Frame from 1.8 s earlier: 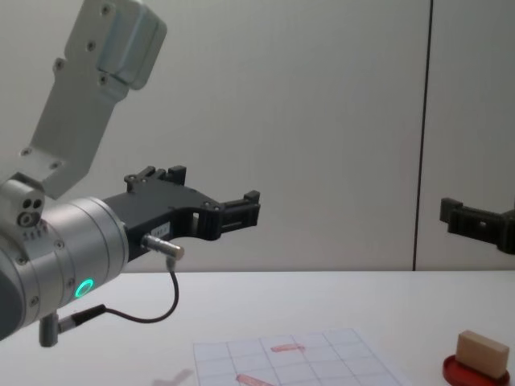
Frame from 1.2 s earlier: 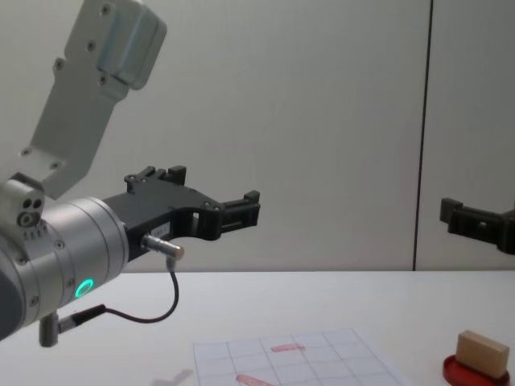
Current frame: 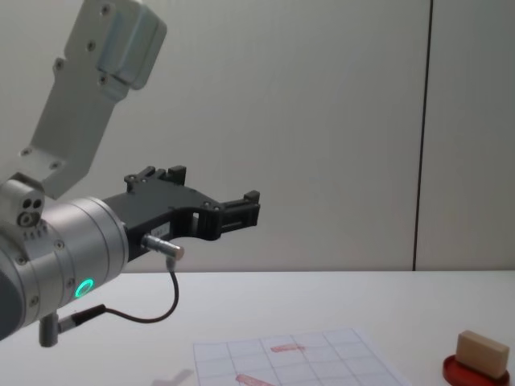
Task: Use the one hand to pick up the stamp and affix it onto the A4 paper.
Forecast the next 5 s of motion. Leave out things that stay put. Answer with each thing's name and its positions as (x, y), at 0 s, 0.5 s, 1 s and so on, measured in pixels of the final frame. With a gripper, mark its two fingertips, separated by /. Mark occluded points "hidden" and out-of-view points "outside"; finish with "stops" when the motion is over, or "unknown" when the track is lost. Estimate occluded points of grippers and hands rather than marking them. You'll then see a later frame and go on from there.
wooden block stamp: (482, 354) (482, 354) (482, 354) (482, 354) (482, 354) (482, 354) (482, 354) (483, 354) (484, 354) (484, 356) (478, 340)
robot's right gripper: outside outside outside (495, 317)/outside (474, 334)/outside (460, 346)/(513, 321) (454, 357)/(506, 333) (462, 356)/(493, 342) (473, 352)/(485, 347) (472, 356)/(485, 351) (467, 342)/(479, 337)

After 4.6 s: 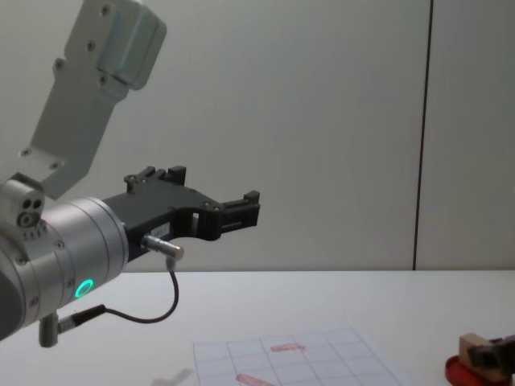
wooden block stamp: (484, 357) (476, 336) (449, 283) (402, 259) (363, 267) (347, 289) (339, 310) (326, 307) (310, 314) (317, 328) (331, 342)
robot's right gripper: (472, 357)/(484, 352) (464, 333)/(476, 328) (442, 275)/(454, 269) (392, 253)/(404, 249) (351, 263)/(363, 259) (337, 288)/(348, 284) (328, 311)/(340, 307) (315, 303)/(327, 299) (298, 311)/(311, 307) (299, 323)/(313, 319) (319, 339)/(332, 334)

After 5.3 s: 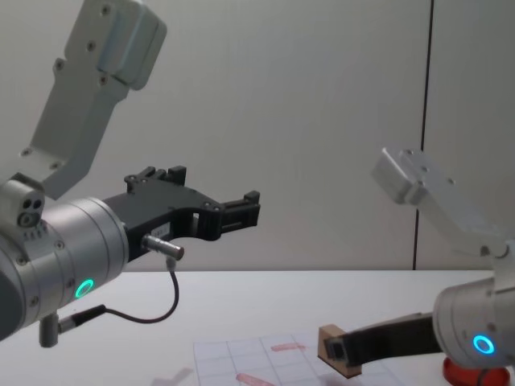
wooden block stamp: (339, 351) (348, 361) (355, 378) (354, 381) (357, 382) (359, 384) (361, 384) (360, 374) (350, 323) (355, 281) (383, 277)
robot's right gripper: (328, 347)/(342, 342) (337, 358)/(351, 353) (343, 375)/(356, 369) (343, 384)/(356, 378) outside outside outside outside (338, 330)/(351, 324) (334, 264)/(348, 260) (370, 291)/(384, 287)

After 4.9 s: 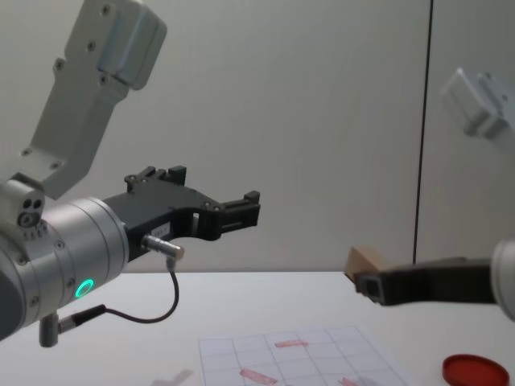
wooden block stamp: (369, 272) (435, 297) (498, 298) (510, 300) (508, 312) (502, 327) (498, 339) (498, 348) (498, 358) (498, 363) (498, 363)
robot's right gripper: (359, 283)/(374, 279) (425, 310)/(441, 306) (486, 309)/(502, 307) (507, 308)/outside (494, 321)/(509, 320) (486, 338)/(501, 337) (486, 349)/(500, 347) (485, 353)/(500, 351) (475, 354)/(506, 351) (461, 356)/outside (456, 341)/outside

